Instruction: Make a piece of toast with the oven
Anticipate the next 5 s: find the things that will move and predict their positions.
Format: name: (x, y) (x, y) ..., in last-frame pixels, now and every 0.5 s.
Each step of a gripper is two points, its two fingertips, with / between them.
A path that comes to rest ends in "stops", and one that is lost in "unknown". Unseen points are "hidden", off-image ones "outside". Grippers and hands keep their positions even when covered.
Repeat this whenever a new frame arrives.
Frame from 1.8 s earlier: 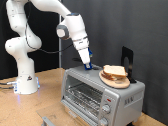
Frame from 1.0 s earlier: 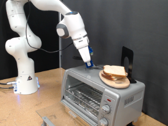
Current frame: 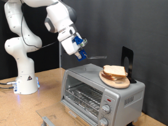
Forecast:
spatula with blue grip block: (85, 55) (70, 56) (62, 58) (67, 61) (74, 64) (79, 68) (81, 68) (81, 67) (82, 65) (84, 66) (86, 66)
gripper: (81, 58)/(82, 55) (65, 59)/(68, 56) (56, 61)/(59, 58) (62, 63)/(65, 60) (69, 67)/(72, 64) (74, 71)/(77, 68) (78, 72)/(81, 68) (79, 67)/(81, 63) (77, 68)/(80, 65) (79, 69)/(82, 65) (81, 69)/(83, 66)

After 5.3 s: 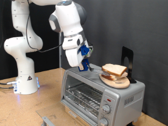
spatula with blue grip block: (87, 66) (91, 64) (95, 64) (99, 65) (98, 65) (93, 63) (88, 62) (72, 59) (55, 61) (51, 68) (45, 81)
slice of white bread: (114, 70) (116, 69) (116, 69) (117, 69) (116, 68) (112, 66) (106, 63) (91, 60) (73, 63) (70, 70) (64, 84)
gripper: (83, 68)/(85, 65) (86, 67)/(88, 63) (91, 67)/(93, 63) (96, 68)/(97, 64) (95, 69)/(96, 65) (90, 65)/(91, 62) (84, 65)/(85, 61) (68, 63)/(70, 59) (50, 64)/(53, 61) (47, 71)/(49, 68) (40, 84)/(43, 79)

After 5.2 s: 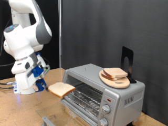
spatula with blue grip block: (43, 86) (42, 94) (48, 93) (58, 93) (67, 91) (64, 88) (60, 86) (60, 86) (58, 86) (49, 88) (48, 86)
slice of white bread: (61, 90) (60, 98) (65, 96) (75, 95) (82, 94) (84, 93) (84, 93) (86, 93) stops
gripper: (38, 89)/(42, 84) (36, 97)/(40, 93) (43, 95)/(45, 90) (55, 96)/(55, 92) (67, 94)/(65, 90) (61, 92)/(60, 88) (57, 89)/(56, 85) (58, 89)/(58, 85) (56, 89)/(56, 85) (46, 91)/(46, 87) (44, 90)/(45, 86)

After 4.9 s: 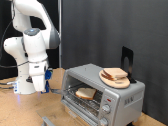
spatula with blue grip block: (48, 87) (46, 80) (45, 73) (59, 66) (76, 60) (88, 56) (93, 59) (91, 65) (91, 66) stops
gripper: (44, 90)/(45, 86) (41, 84)/(42, 80) (41, 76)/(42, 72) (56, 69)/(56, 66) (73, 63)/(72, 60) (86, 58)/(84, 55) (91, 62)/(90, 59) (89, 67)/(88, 64) (89, 69)/(87, 64) (91, 69)/(87, 66) (92, 66)/(88, 63)

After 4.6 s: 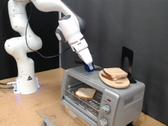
gripper: (91, 69)/(88, 65) (92, 65)/(88, 61) (92, 57)/(89, 53) (86, 55)/(82, 51) (70, 55)/(68, 49) (56, 54)/(54, 49) (53, 56)/(55, 46) (48, 58)/(53, 45) (36, 65)/(43, 51) (27, 76)/(36, 62) (24, 72)/(31, 57)

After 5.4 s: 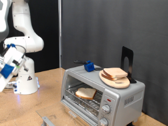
glass oven door with handle: (65, 119) (65, 119) (65, 119) (65, 119) (65, 116) (66, 110) (71, 103) (78, 98) (81, 96) stops
gripper: (17, 86)/(27, 72) (18, 100)/(29, 86) (24, 112)/(34, 98) (34, 120)/(44, 106) (46, 113)/(52, 99) (44, 98)/(48, 83) (53, 88)/(56, 73) (65, 81)/(68, 66) (62, 78)/(66, 64) (50, 80)/(57, 65) (52, 77)/(57, 61)

